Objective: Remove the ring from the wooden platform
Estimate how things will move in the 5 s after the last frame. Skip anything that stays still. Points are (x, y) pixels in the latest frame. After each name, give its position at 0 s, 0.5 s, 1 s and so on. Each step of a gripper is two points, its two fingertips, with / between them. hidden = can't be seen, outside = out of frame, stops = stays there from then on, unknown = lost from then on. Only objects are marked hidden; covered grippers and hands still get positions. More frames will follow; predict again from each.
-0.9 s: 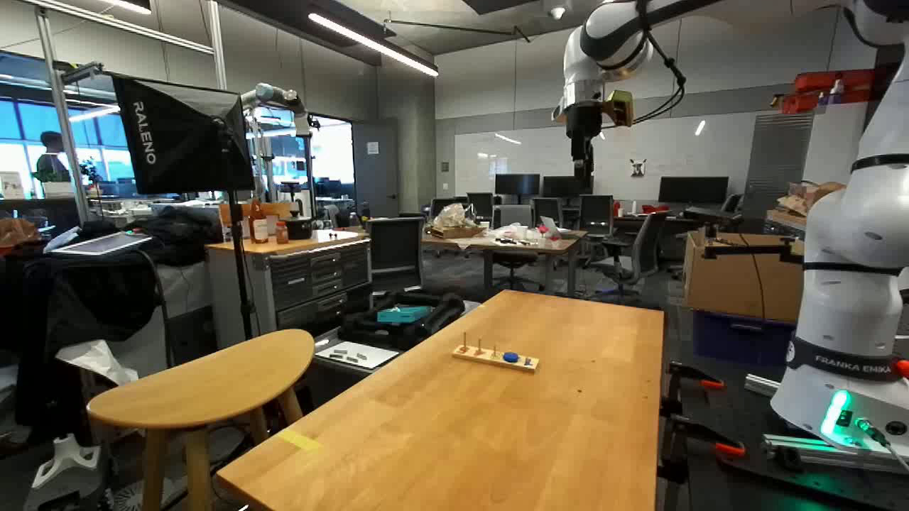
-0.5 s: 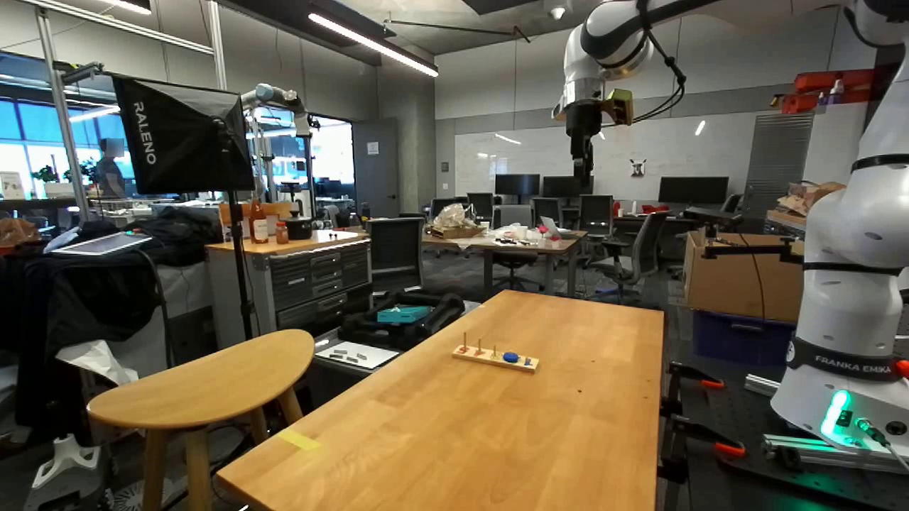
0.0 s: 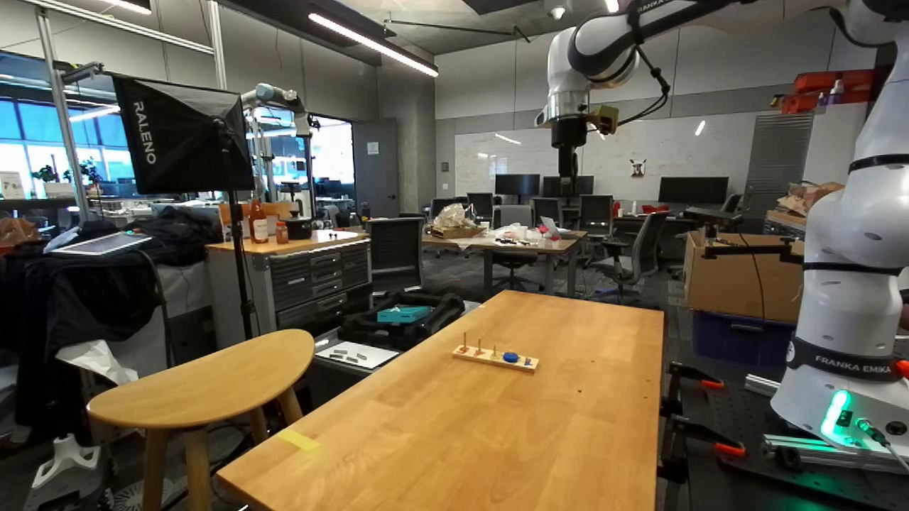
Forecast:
blue ring: (510, 356) (510, 356) (510, 356) (510, 356) (510, 356) (510, 356) (510, 356) (510, 356) (508, 356) (503, 348) (507, 331)
gripper: (571, 198)/(568, 196) (535, 230)/(532, 236) (525, 275)/(520, 285) (527, 286)/(523, 296) (529, 313)/(523, 325) (530, 345)/(520, 355) (521, 349)/(512, 360) (518, 347)/(509, 359) (512, 354)/(507, 361) (509, 351)/(504, 357) (506, 326)/(500, 332)

